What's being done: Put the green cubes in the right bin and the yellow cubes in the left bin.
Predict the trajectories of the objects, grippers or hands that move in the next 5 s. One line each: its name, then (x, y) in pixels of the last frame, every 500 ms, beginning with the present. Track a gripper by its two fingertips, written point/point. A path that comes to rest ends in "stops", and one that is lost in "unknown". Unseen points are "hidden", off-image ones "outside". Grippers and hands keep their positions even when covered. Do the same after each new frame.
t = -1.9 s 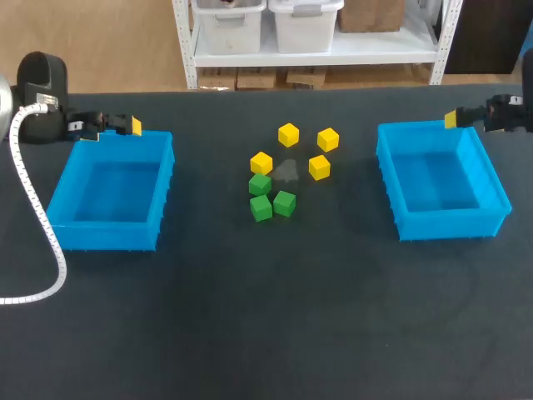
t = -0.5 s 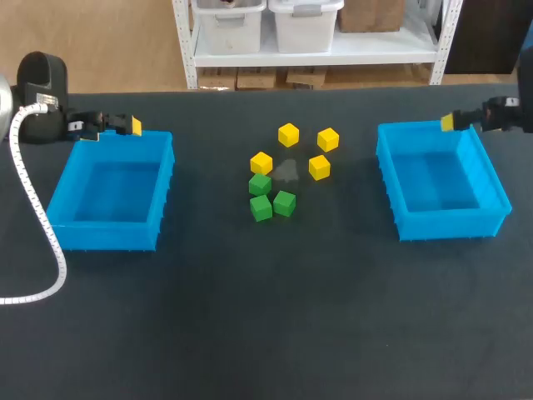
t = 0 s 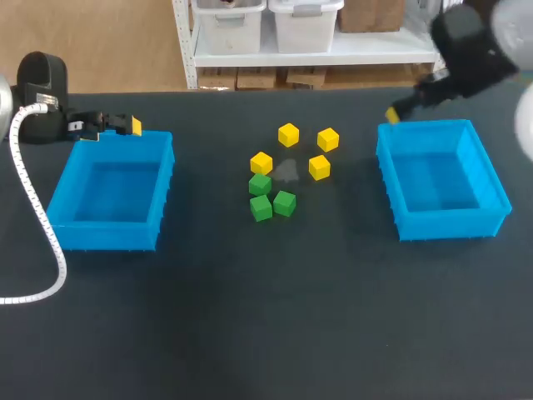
green cube: (284, 203) (284, 203) (284, 203) (284, 203) (284, 203) (285, 204) (322, 183) (368, 156) (413, 129) (436, 154) (438, 181)
robot's right gripper: (394, 119)/(432, 103) (331, 155)/(366, 128) (305, 194)/(326, 161) (298, 210)/(320, 179) (294, 216)/(317, 185) (286, 216)/(310, 186) (286, 212)/(299, 195) (310, 166)/(321, 156) (398, 126)/(414, 119) (437, 156)/(454, 151) (390, 141)/(434, 121)

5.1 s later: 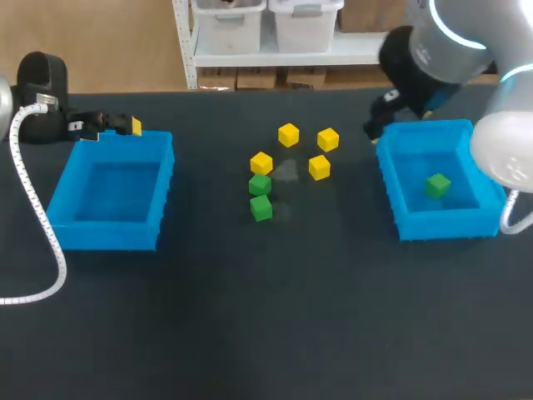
green cube: (261, 208) (261, 208) (261, 208) (261, 208) (261, 208) (269, 197) (312, 151) (375, 140) (391, 155) (404, 168) (404, 168)
robot's right gripper: (375, 138)/(419, 116) (291, 156)/(329, 130) (253, 185)/(294, 165) (251, 205)/(292, 186) (246, 218)/(285, 200) (259, 208)/(273, 201) (304, 157)/(319, 151) (380, 145)/(398, 144) (426, 151)/(444, 151) (371, 137)/(416, 128) (298, 148)/(338, 128)

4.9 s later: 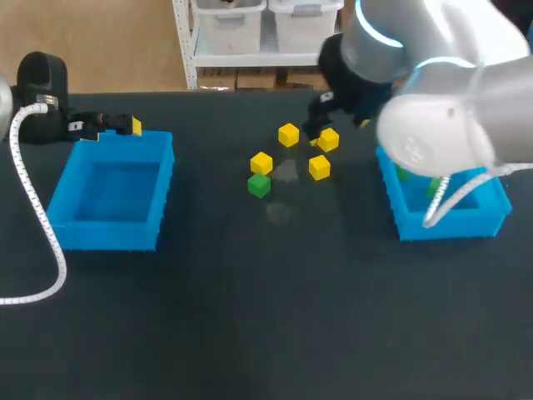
green cube: (259, 186) (259, 186) (259, 186) (260, 186) (261, 186) (277, 157) (341, 105) (417, 117) (459, 137) (453, 162) (451, 172)
robot's right gripper: (313, 142)/(355, 125) (261, 169)/(297, 146) (250, 190)/(284, 166) (249, 201)/(281, 177) (254, 200)/(273, 185) (271, 166)/(283, 158) (332, 114)/(347, 109) (406, 122)/(422, 120) (455, 138)/(473, 137) (448, 129)/(491, 125) (453, 126)/(495, 123)

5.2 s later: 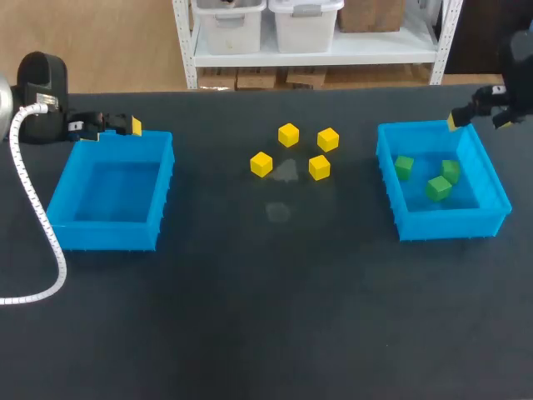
yellow cube: (261, 164) (261, 164) (261, 164) (261, 164) (261, 164) (261, 164) (261, 164) (261, 164) (240, 138) (145, 140) (110, 195)
robot's left gripper: (96, 135)/(136, 131) (97, 137)/(137, 134) (112, 131)/(153, 140) (153, 118)/(194, 131) (202, 129)/(240, 143) (236, 146)/(272, 162) (246, 154)/(280, 171) (251, 163)/(270, 172) (234, 138)/(248, 142) (139, 135)/(155, 137) (81, 173)/(106, 174)

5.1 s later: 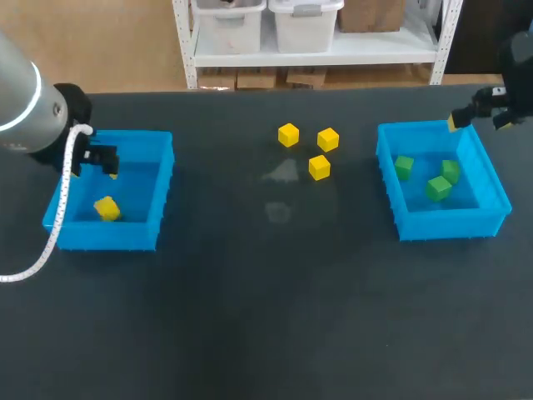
yellow cube: (319, 168) (319, 168) (319, 168) (319, 168) (318, 168) (318, 168) (279, 146) (216, 109) (151, 118) (101, 155) (109, 181)
robot's left gripper: (78, 173)/(110, 174) (128, 128)/(172, 141) (216, 132)/(251, 154) (272, 143)/(302, 169) (297, 149)/(326, 175) (302, 154)/(330, 178) (301, 158)/(312, 167) (233, 105)/(246, 112) (120, 103)/(137, 107) (91, 160)/(108, 162) (92, 153)/(123, 161)

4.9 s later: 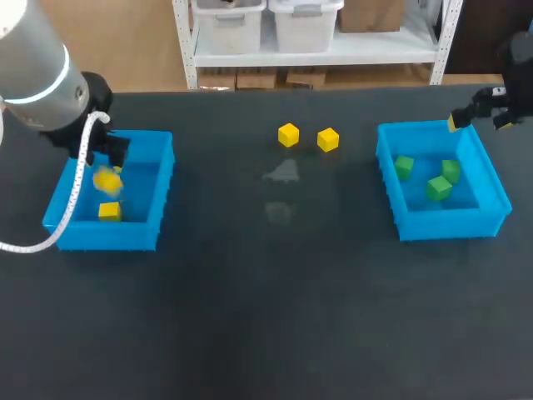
yellow cube: (288, 135) (288, 135) (288, 135) (288, 135) (288, 135) (285, 133) (264, 121) (213, 99) (131, 120) (104, 168) (94, 198)
robot's left gripper: (91, 162)/(116, 167) (139, 114)/(180, 133) (216, 121)/(247, 146) (253, 123)/(281, 147) (271, 118)/(299, 142) (274, 134)/(292, 150) (262, 125)/(272, 132) (210, 96)/(222, 103) (116, 127)/(132, 131) (95, 161)/(120, 168) (158, 129)/(196, 150)

